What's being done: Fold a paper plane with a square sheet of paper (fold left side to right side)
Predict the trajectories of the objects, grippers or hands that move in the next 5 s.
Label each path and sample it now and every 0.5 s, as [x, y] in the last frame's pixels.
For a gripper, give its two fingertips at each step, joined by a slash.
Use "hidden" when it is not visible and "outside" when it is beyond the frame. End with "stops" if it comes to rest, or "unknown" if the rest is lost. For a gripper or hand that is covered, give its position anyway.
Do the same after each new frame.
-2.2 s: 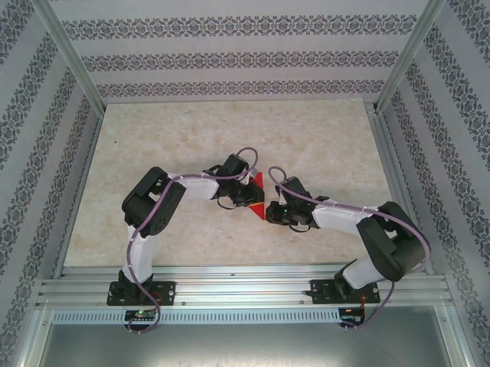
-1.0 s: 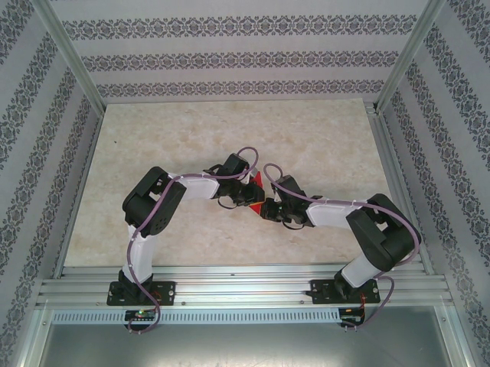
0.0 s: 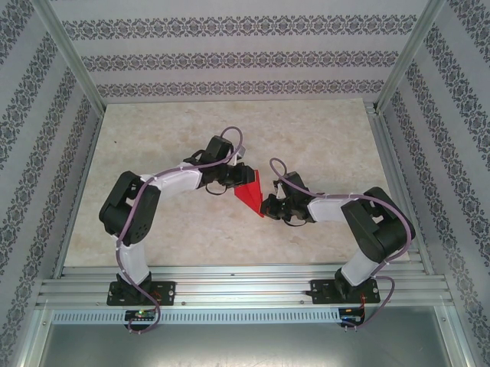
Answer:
robot's left gripper: [251, 182]/[255, 180] [260, 201]/[262, 200] [260, 202]/[263, 201] [256, 198]/[260, 197] [252, 186]/[256, 185] [239, 164]/[243, 162] [234, 167]/[238, 166] [260, 194]/[264, 193] [258, 193]/[262, 193] [250, 178]/[255, 177] [247, 165]/[252, 163]

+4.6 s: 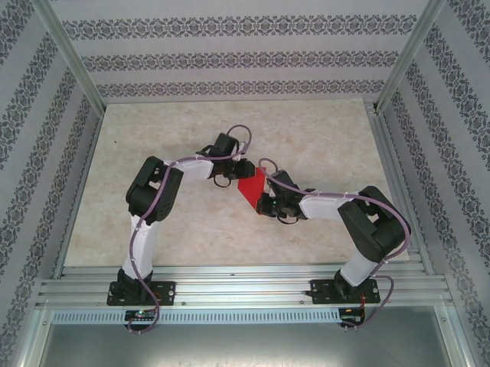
red folded paper: [252, 185] [254, 186] [256, 189] [257, 189] [258, 188] [258, 188] [259, 178] [262, 151] [266, 150] [269, 148] [270, 152]
robot's left gripper: [248, 174]/[253, 173] [243, 161]/[248, 160] [219, 149]/[226, 147] [240, 184]/[248, 182] [250, 181]/[259, 178] [256, 178]/[259, 177] [260, 167]/[261, 167] [263, 140]/[264, 140] [266, 139]/[268, 139] [262, 139]/[266, 138] [208, 133]/[220, 130]
robot's right gripper: [259, 211]/[259, 211] [259, 209]/[259, 209] [266, 208]/[271, 209] [273, 188]/[280, 190] [278, 195]/[286, 197] [282, 196]/[289, 199] [280, 189]/[289, 195] [274, 174]/[279, 179] [263, 176]/[265, 179] [263, 176]/[264, 177] [271, 180]/[271, 180]

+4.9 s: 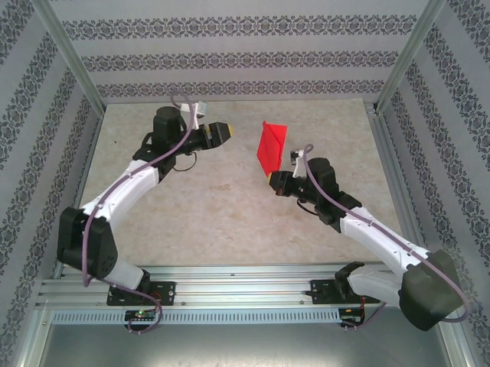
red folded paper: [271, 147] [266, 173] [262, 186] [261, 190] [259, 193] [259, 195] [259, 197] [259, 197] [256, 200] stops
robot's left gripper: [224, 134]/[233, 131] [171, 166]/[186, 159] [172, 172]/[187, 164] [208, 180]/[220, 173] [241, 189]/[251, 184] [252, 186]/[252, 186] [253, 185]/[253, 185] [253, 186]/[253, 186] [234, 179]/[243, 179] [242, 209]/[255, 217] [246, 221]/[259, 228]
robot's right gripper: [268, 177]/[268, 177] [284, 201]/[284, 201] [264, 212]/[269, 208] [254, 205]/[272, 198] [287, 184]/[311, 188] [282, 193]/[296, 196] [270, 189]/[277, 192] [266, 187]/[269, 189] [266, 189]/[266, 189] stops

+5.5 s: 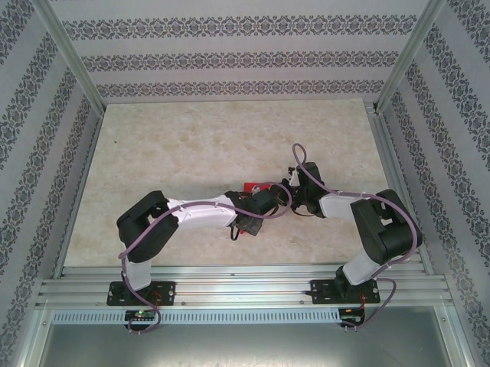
robot's left gripper: [244, 220]/[253, 225] [247, 223]/[249, 224] [247, 217]/[252, 220] [244, 212]/[255, 219] [252, 223]/[256, 227] [254, 223]/[258, 226] [249, 218]/[255, 223] [233, 198]/[245, 204] [237, 205]/[241, 206] [240, 204]/[241, 205] [239, 196]/[243, 197]
robot's right gripper: [267, 194]/[267, 194] [266, 195]/[269, 197] [269, 192]/[277, 197] [259, 193]/[264, 198] [256, 194]/[261, 199] [260, 200]/[264, 204] [259, 198]/[264, 202] [256, 193]/[261, 198] [256, 194]/[262, 201] [253, 205]/[260, 210] [255, 204]/[262, 210]

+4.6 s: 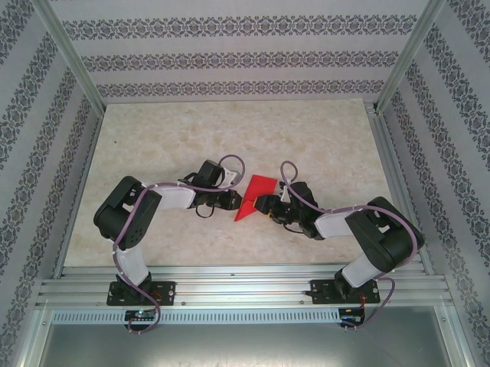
robot's right gripper: [253, 204]/[261, 210] [254, 204]/[262, 209] [255, 204]/[262, 210] [255, 204]/[264, 210] [259, 203]/[267, 208] [253, 202]/[256, 204] [245, 204]/[248, 205] [246, 207]/[249, 209] [248, 207]/[252, 209] [265, 191]/[274, 197] [262, 190]/[268, 195]

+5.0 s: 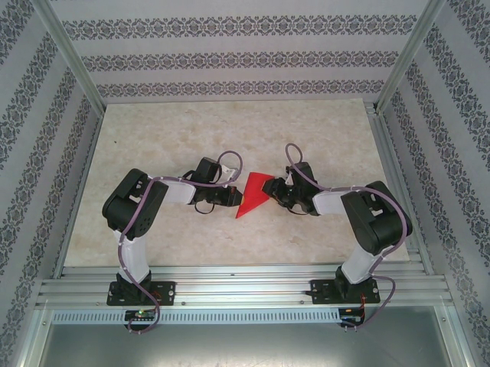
red folded paper: [255, 192] [254, 190] [255, 191] [256, 192] [256, 192] [259, 195] [262, 196] stops
robot's left gripper: [243, 201]/[243, 201] [236, 190]/[243, 192] [245, 208]/[256, 217] [246, 209]/[258, 220] [243, 207]/[247, 211] [245, 209]/[246, 210] [252, 214]/[253, 214] [255, 214]/[255, 214] [254, 213]/[254, 214] [255, 214]/[256, 214] [255, 214]/[260, 216]
robot's right gripper: [262, 190]/[268, 195] [264, 189]/[264, 189] [266, 192]/[266, 192] [265, 191]/[265, 191] [265, 190]/[265, 190] [264, 189]/[265, 190] [277, 183]/[284, 190] [279, 199]/[285, 204] [267, 198]/[272, 202] [264, 196]/[267, 199] [262, 198]/[266, 201]

